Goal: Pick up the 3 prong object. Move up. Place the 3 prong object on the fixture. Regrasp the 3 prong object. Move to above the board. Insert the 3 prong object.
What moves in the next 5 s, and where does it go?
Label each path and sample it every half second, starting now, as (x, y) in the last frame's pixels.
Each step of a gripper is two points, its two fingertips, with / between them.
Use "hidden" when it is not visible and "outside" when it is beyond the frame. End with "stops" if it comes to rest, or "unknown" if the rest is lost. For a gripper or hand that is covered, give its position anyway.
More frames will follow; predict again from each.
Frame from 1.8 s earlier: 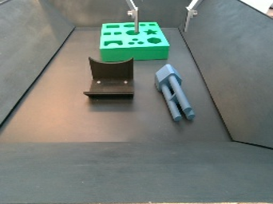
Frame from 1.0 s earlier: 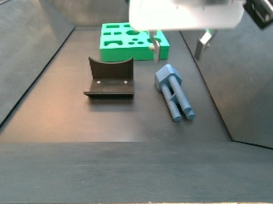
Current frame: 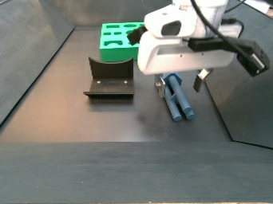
blue three-prong object: (173, 90) (173, 90) (175, 90) (178, 91) (179, 90) (180, 82) (182, 70) (185, 54) (190, 37) (191, 22) (172, 14)
gripper: (163, 95)/(193, 91) (166, 104)/(194, 100) (165, 103)/(194, 99) (173, 102)/(186, 100) (175, 102)/(188, 100) (175, 98)/(189, 96) (177, 85)/(191, 83) (179, 72)/(194, 70) (183, 55)/(199, 54) (182, 34)/(200, 34) (161, 24)/(178, 26)

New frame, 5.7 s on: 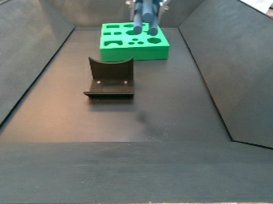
blue three-prong object: (147, 4) (133, 6) (121, 9) (116, 19) (114, 31) (112, 49) (110, 61) stops
gripper: (137, 19)/(152, 22) (122, 20)/(138, 22) (111, 19)/(127, 21) (102, 18)/(118, 19) (103, 33)/(119, 33) (104, 60)/(117, 59) (98, 71)/(123, 70) (92, 57)/(123, 56) (88, 35)/(123, 33) (86, 4)/(121, 0) outside

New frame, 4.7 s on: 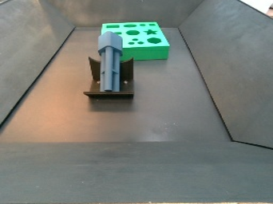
blue three-prong object: (110, 61) (110, 61) (110, 61) (110, 61) (110, 61) (110, 61) (110, 61) (110, 61) (107, 54) (103, 42) (94, 21)
gripper: outside outside outside outside outside outside (92, 11)/(127, 7) (95, 37)/(127, 34) (102, 53)/(121, 51) (97, 37)/(111, 35) (87, 12)/(103, 11)

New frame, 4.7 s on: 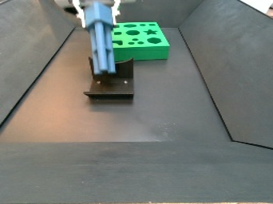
blue three-prong object: (101, 37) (91, 13) (85, 2) hidden hidden hidden hidden (137, 4) (135, 11) (134, 15) (134, 19)
gripper: (93, 28)/(108, 27) (82, 1)/outside outside outside outside outside outside outside outside outside (130, 2)/(137, 4)

